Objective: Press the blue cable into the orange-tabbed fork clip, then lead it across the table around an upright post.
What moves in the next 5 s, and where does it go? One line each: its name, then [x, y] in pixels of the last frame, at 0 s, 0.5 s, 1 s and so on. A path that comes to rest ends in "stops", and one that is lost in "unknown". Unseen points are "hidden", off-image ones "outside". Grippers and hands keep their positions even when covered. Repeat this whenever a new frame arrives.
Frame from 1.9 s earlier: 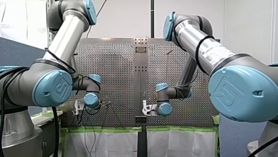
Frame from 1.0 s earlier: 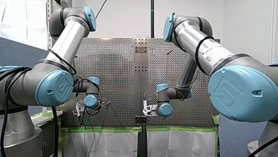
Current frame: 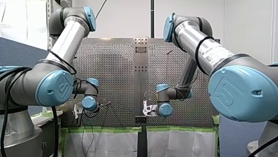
blue cable: [96, 119] [96, 119] [97, 119] [97, 119] [98, 119] [98, 118] [99, 116] [101, 112] [103, 108] [105, 107] [107, 105]
robot's left gripper: [96, 108] [97, 107] [99, 105] [99, 105] [99, 105] [99, 105] [99, 105] [101, 105] [99, 106] [101, 111] [100, 110]
robot's right gripper: [155, 110] [155, 110] [156, 110] [158, 108] [158, 108] [160, 108] [160, 95] [159, 77] [160, 59] [160, 50] [161, 46]

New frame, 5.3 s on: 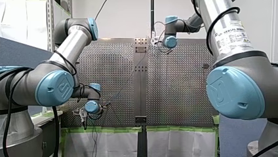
blue cable: [108, 104] [110, 102] [111, 101] [112, 100] [114, 99] [116, 97] [121, 93] [127, 88] [131, 84] [134, 81] [136, 79]
robot's right gripper: [163, 40] [168, 41] [173, 44] [178, 46] [183, 51] [183, 60] [184, 72] [184, 88] [184, 100] [185, 111] [188, 115]

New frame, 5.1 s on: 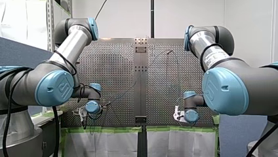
robot's left gripper: [100, 110] [100, 110] [100, 110] [100, 110] [101, 110] [99, 115] [99, 114] [101, 113] [101, 107] [102, 106] [105, 107]
robot's right gripper: [189, 117] [191, 124] [194, 129] [195, 134] stops

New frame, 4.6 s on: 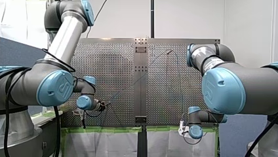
robot's left gripper: [103, 107] [105, 107] [105, 107] [105, 107] [108, 106] [109, 103] [111, 100] [113, 97] [116, 94] [121, 91] [126, 89]

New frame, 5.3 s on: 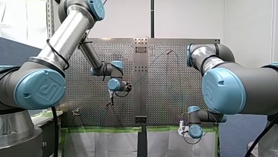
blue cable: [141, 76] [141, 75] [140, 74] [139, 73] [137, 72] stops
robot's left gripper: [130, 87] [135, 79] [142, 68] [147, 59] [149, 52] [152, 43] [156, 41] [157, 43] [155, 44] [158, 47] [159, 47]

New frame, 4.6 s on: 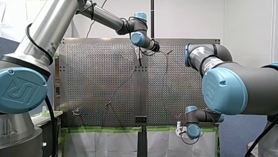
blue cable: [136, 71] [137, 70] [138, 70] [138, 70] [137, 71] [137, 71] [136, 71] [135, 76] [133, 103] [133, 132] [133, 134]
robot's left gripper: [158, 48] [159, 47] [161, 42] [161, 44] [157, 45] [157, 46] [155, 47] [154, 49] [149, 60] stops
robot's right gripper: [191, 134] [191, 135] [191, 134] [191, 134] [190, 135] [190, 135] [190, 135] [190, 135] [188, 125] [190, 118] [189, 104]

